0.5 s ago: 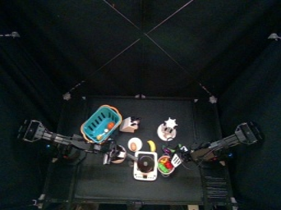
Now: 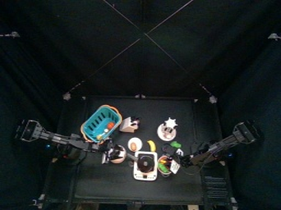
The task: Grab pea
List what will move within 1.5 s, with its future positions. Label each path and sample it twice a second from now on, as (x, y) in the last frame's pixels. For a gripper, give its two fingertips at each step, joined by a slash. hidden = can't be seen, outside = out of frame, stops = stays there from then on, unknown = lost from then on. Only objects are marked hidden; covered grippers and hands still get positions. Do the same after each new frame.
robot's right gripper: (164, 166)/(166, 160) (161, 171)/(164, 164) stops

